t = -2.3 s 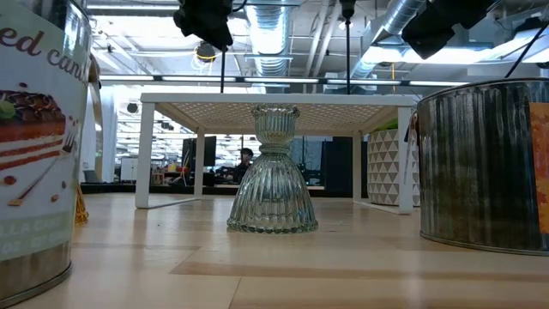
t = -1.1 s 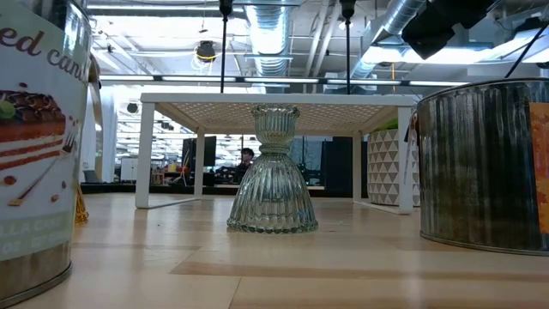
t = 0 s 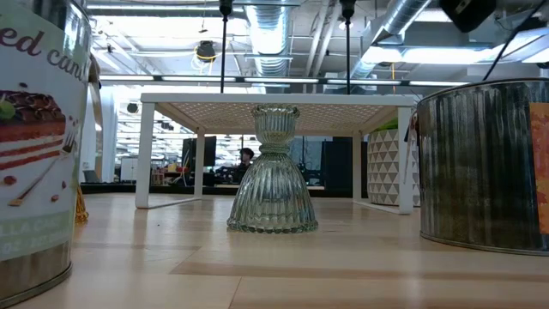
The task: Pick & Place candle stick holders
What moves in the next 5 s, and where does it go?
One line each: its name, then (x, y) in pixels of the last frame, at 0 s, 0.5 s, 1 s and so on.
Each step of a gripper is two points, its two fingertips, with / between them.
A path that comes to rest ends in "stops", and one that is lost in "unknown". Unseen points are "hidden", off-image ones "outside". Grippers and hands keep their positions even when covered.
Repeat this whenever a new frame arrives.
ribbed silver candle tin: (510, 166) (510, 166) (510, 166) (515, 166) (522, 167) (517, 168) (505, 168) (493, 156) (441, 69) (358, 27) (314, 47)
robot's right gripper: outside outside (454, 69)/(449, 80) (485, 116)/(484, 127) (515, 139)/(515, 148) (515, 149)/(516, 157) (479, 137)/(479, 138) (474, 130)/(474, 131) (445, 36)/(445, 36) (348, 13)/(348, 13) (321, 53)/(321, 53)

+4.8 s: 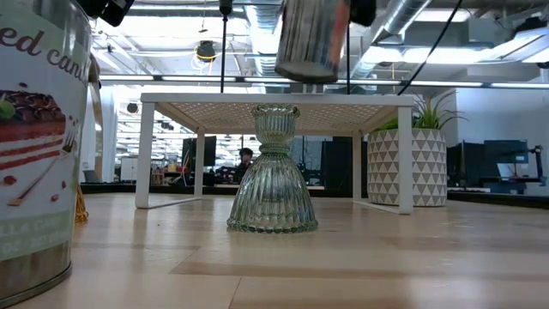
ribbed silver candle tin: (313, 35) (316, 60) (317, 65) stops
robot's right gripper: (319, 25)/(319, 25) (320, 61)/(320, 61) (320, 58)/(322, 61) (320, 4)/(322, 12) outside outside (347, 48)/(347, 48) (333, 54)/(333, 54) (342, 80)/(342, 80) (338, 35)/(338, 35) (332, 72)/(332, 72)

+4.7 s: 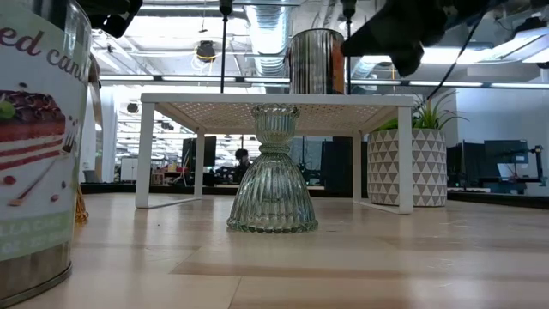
ribbed silver candle tin: (317, 65) (315, 66) (311, 74) (308, 79) (309, 81) stops
robot's left gripper: outside outside outside outside outside outside outside outside (124, 8)/(123, 8) (123, 14)/(122, 14) (126, 5)/(125, 5)
robot's right gripper: (342, 50)/(342, 50) (325, 74)/(325, 74) (320, 78)/(320, 78) (311, 51)/(311, 51) (281, 72)/(281, 72) (300, 75)/(300, 75) (286, 58)/(286, 58) (326, 19)/(326, 19) (327, 31)/(327, 31) (322, 38)/(322, 38) (318, 33)/(318, 33)

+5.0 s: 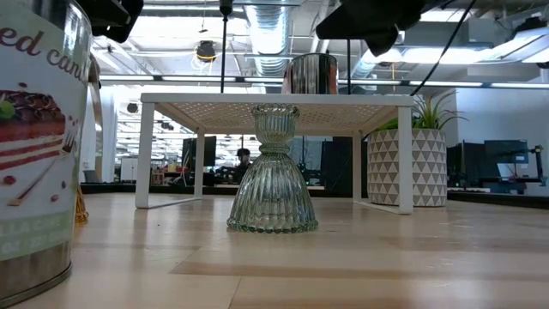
scented candle jar with cake label: (9, 137) (9, 137) (9, 137) (9, 137) (9, 137) (23, 137) (45, 136) (56, 136) (86, 141) (152, 159) (311, 170)
robot's left gripper: (126, 5)/(125, 5) outside outside outside outside outside outside outside (146, 64)/(146, 64) (168, 107)/(168, 107) outside
robot's right gripper: (318, 33)/(318, 33) (317, 15)/(317, 15) outside outside outside outside (332, 5)/(332, 5) (332, 7)/(332, 7) (333, 10)/(333, 10) (335, 14)/(335, 14) (357, 6)/(357, 6)

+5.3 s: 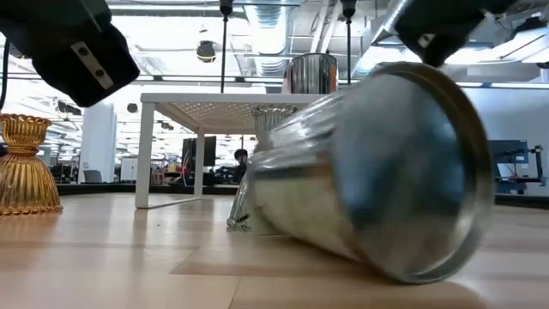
scented candle jar with cake label: (373, 174) (437, 175) (470, 175) (449, 167) (397, 160) (345, 155) (341, 154) (292, 158) (179, 152) (184, 150) (176, 150)
robot's left gripper: (93, 2)/(93, 2) (155, 17)/(154, 15) (207, 44)/(206, 43) (201, 33)/(201, 32) (183, 8)/(182, 6) (194, 10)/(194, 10) (194, 17)/(193, 16) (183, 33)/(183, 32) (136, 70)/(135, 69) outside outside
robot's right gripper: (401, 26)/(401, 26) (455, 43)/(455, 43) (510, 195)/(510, 195) (438, 185)/(438, 185) (516, 69)/(516, 69) outside outside (492, 123)/(492, 123) (316, 138)/(316, 138) (310, 146)/(310, 146) (296, 148)/(296, 148)

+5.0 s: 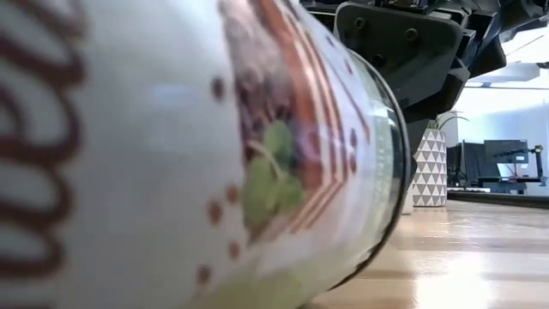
scented candle jar with cake label: (176, 150) (163, 150) (174, 150) (209, 150) (209, 150) (205, 150) (223, 150) (253, 150) (169, 142) (4, 131) (21, 156)
robot's right gripper: (296, 148)/(296, 148) (264, 107)/(264, 107) (267, 108)/(267, 108) (277, 117)/(277, 117) (275, 120)/(275, 120) (260, 125)/(260, 125) (305, 109)/(305, 109) (506, 88)/(506, 88) outside (80, 132)/(80, 132) (58, 104)/(58, 104)

